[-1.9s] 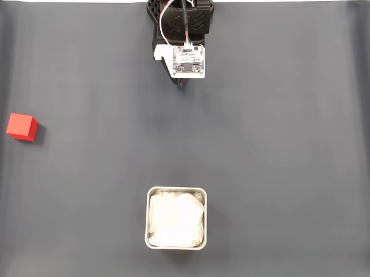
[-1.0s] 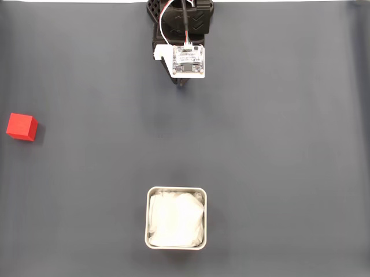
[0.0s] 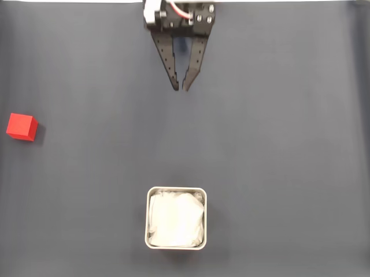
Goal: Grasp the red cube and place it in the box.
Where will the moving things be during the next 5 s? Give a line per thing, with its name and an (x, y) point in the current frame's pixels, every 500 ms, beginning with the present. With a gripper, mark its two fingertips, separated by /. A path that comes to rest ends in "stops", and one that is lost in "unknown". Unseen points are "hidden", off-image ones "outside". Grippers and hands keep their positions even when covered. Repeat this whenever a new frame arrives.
black robot gripper: (177, 90)/(185, 91) (123, 78)/(131, 81) (76, 65)/(82, 71) (53, 59)/(56, 65) (31, 66)/(35, 75) (19, 74)/(28, 92) (8, 79)/(21, 104) (4, 83)/(20, 112) (5, 87)/(23, 119) (6, 92)/(26, 126) (10, 98)/(30, 132)

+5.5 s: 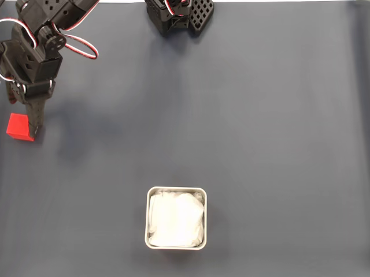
red cube: (22, 127) (22, 127) (22, 127) (22, 127) (22, 127) (22, 127) (22, 127) (22, 127) (22, 133) (22, 138) (22, 143)
black robot gripper: (13, 103)/(34, 137) (16, 110)/(38, 143) (16, 115)/(39, 148) (17, 117)/(40, 151) (11, 108)/(31, 143) (16, 108)/(37, 143) (20, 109)/(41, 143) (25, 113)/(46, 147) (26, 121)/(48, 156) (22, 127)/(46, 163) (19, 133)/(44, 168)

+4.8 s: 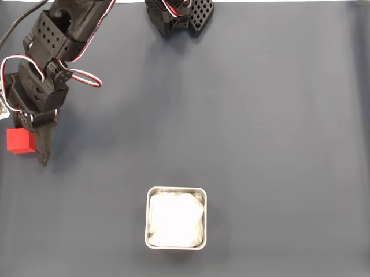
red cube: (22, 141) (22, 147) (22, 153) (22, 154) (21, 156) (22, 158) (25, 168) (42, 176) (73, 184) (109, 191) (144, 197)
black robot gripper: (20, 130)/(44, 166) (18, 137)/(43, 173) (18, 142)/(41, 177) (18, 142)/(37, 172) (17, 144)/(31, 167) (18, 146)/(32, 169) (22, 155)/(38, 178) (36, 164)/(57, 186) (64, 175)/(91, 193) (97, 185)/(127, 198) (130, 193)/(161, 201)

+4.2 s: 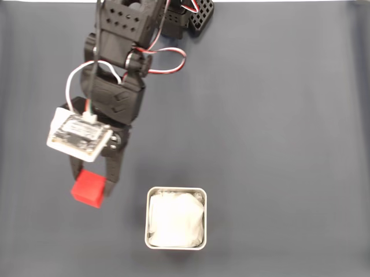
red cube: (88, 188) (123, 193) (158, 199) (174, 204) (179, 210) (179, 212) (177, 212) stops
black robot gripper: (77, 180)/(106, 196) (110, 188)/(141, 199) (143, 196)/(175, 202) (159, 202)/(191, 207) (164, 208)/(195, 212) (164, 210)/(195, 215) (161, 209)/(193, 215) (160, 209)/(235, 202) (159, 210)/(235, 202) (159, 211)/(230, 203) (162, 175)/(170, 178)

